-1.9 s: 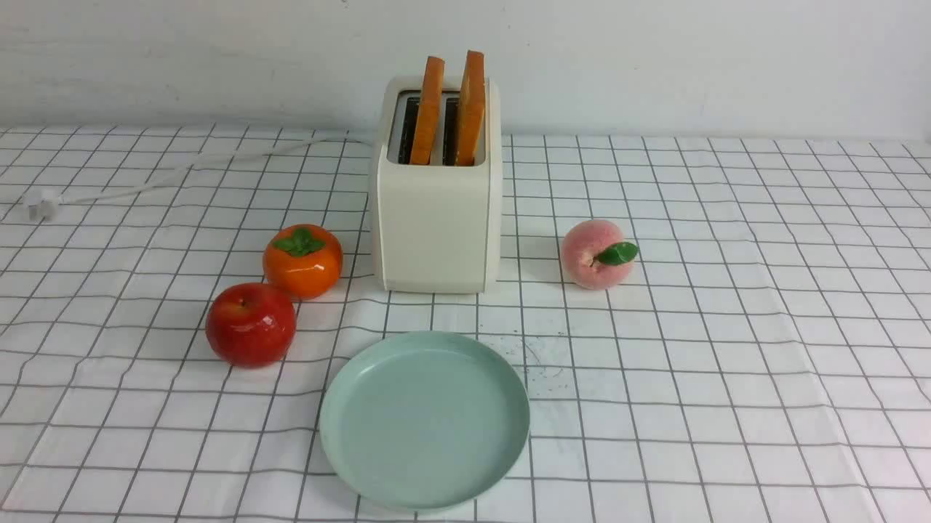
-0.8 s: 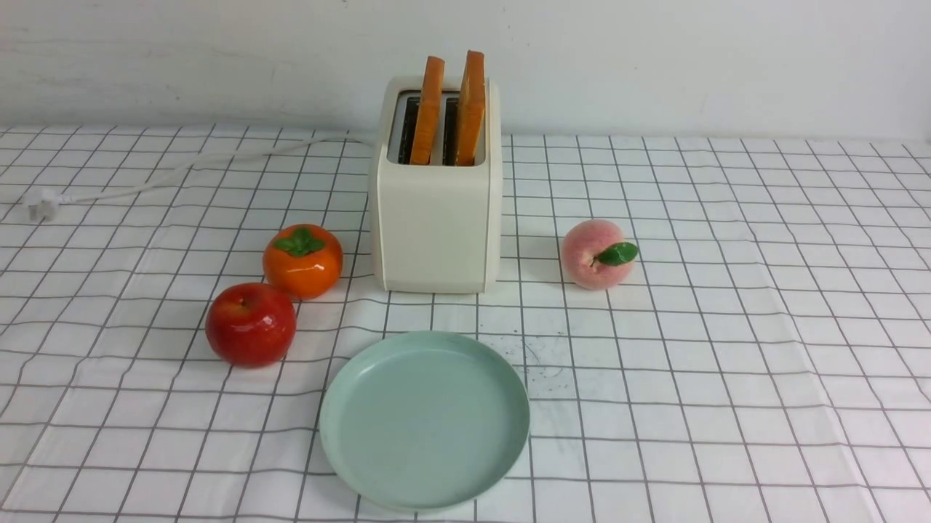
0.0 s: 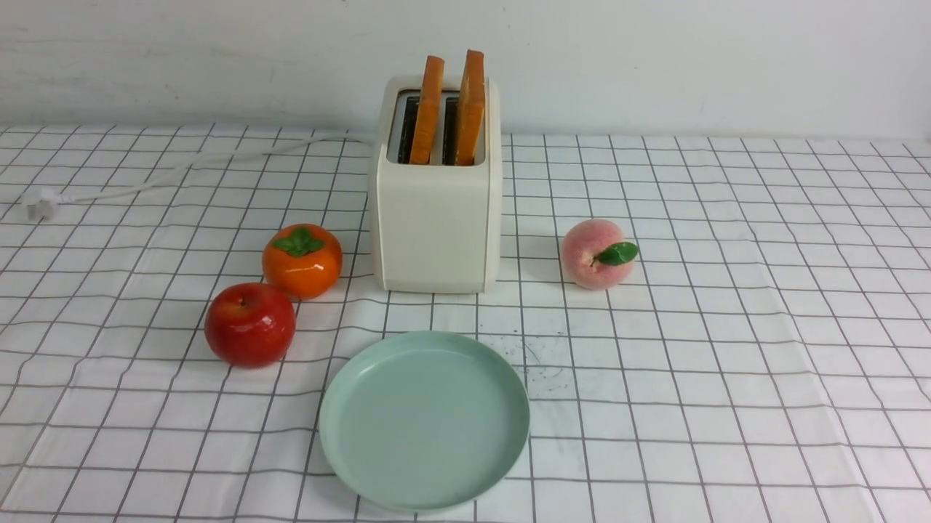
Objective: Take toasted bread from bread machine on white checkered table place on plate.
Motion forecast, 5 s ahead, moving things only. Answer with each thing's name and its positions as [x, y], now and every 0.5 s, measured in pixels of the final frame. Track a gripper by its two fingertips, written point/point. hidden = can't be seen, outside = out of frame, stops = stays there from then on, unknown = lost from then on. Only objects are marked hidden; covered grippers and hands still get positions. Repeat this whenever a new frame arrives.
toasted bread slice: [426, 122] [426, 122] [426, 122] [426, 122] [414, 95] [395, 49] [375, 3] [410, 320] [451, 379] [438, 361] [446, 395]
robot's left gripper: outside [147, 378]/[147, 378] [392, 117]/[394, 117] [400, 79]/[453, 79] [407, 96]/[454, 94] [424, 92]/[434, 92] outside [375, 214]/[389, 213] [434, 339]/[445, 339] [399, 308]/[408, 305] [419, 351]/[426, 347]

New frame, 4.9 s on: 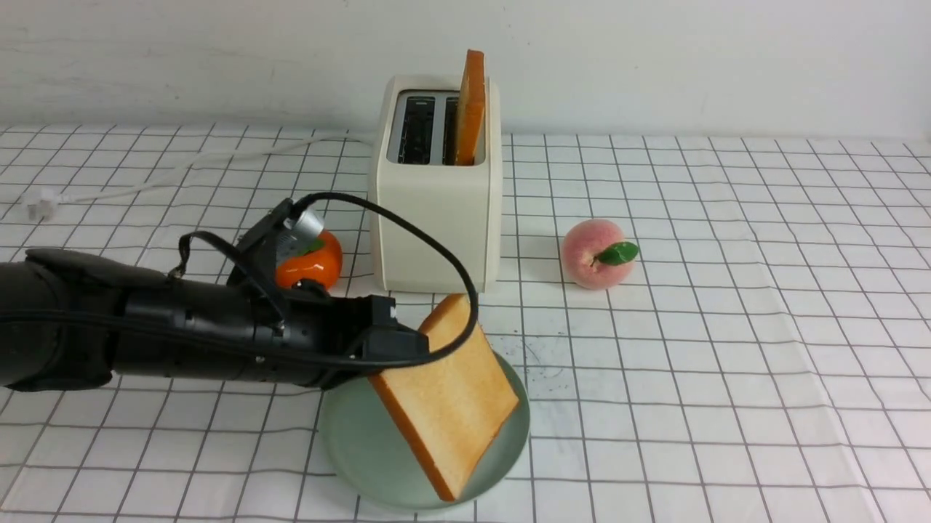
toasted bread slice: [445, 397] [451, 391] [439, 398] [420, 417] stops
robot's left gripper: [415, 354]/[423, 351] [421, 354]/[429, 350] [392, 353]/[430, 345] [315, 183]/[350, 188] [193, 209]/[193, 209] [146, 214]/[146, 214] [145, 215]/[145, 215] [145, 215]/[145, 215] [161, 237]/[161, 237] stops
robot's right gripper: outside outside outside outside outside outside outside [897, 417]/[899, 418] [587, 164]/[590, 164] [448, 79]/[488, 81] [459, 107]/[483, 105]

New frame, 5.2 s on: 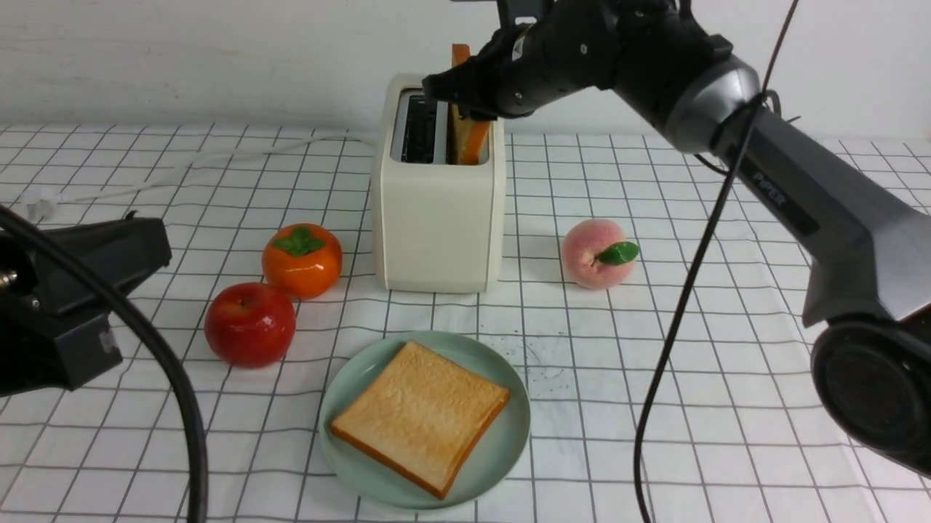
toasted bread slice: [467, 115] [627, 19] [626, 243] [453, 341] [419, 361] [429, 374] [436, 385] stops
robot's left gripper: [161, 237]/[161, 237] [158, 233]/[159, 234] [160, 236]/[162, 237] [164, 242]/[165, 242] [164, 242]/[165, 242] [163, 242]/[166, 242] [159, 235]/[161, 236] [163, 243]/[163, 243] [75, 401]/[75, 401] outside outside
robot's right gripper: [465, 95]/[477, 94] outside [737, 177]/[753, 176] [447, 309]/[455, 310] [440, 348]/[448, 349] [443, 360]/[481, 358] [526, 405]/[562, 395] [756, 331]/[756, 331] outside outside outside

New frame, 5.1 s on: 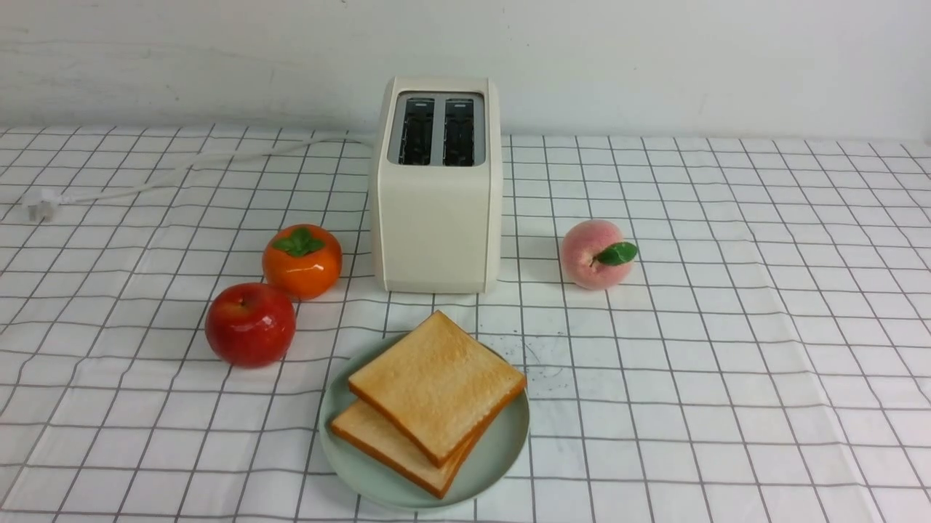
robot's left gripper: outside outside outside outside [85, 487]/[85, 487] outside stops

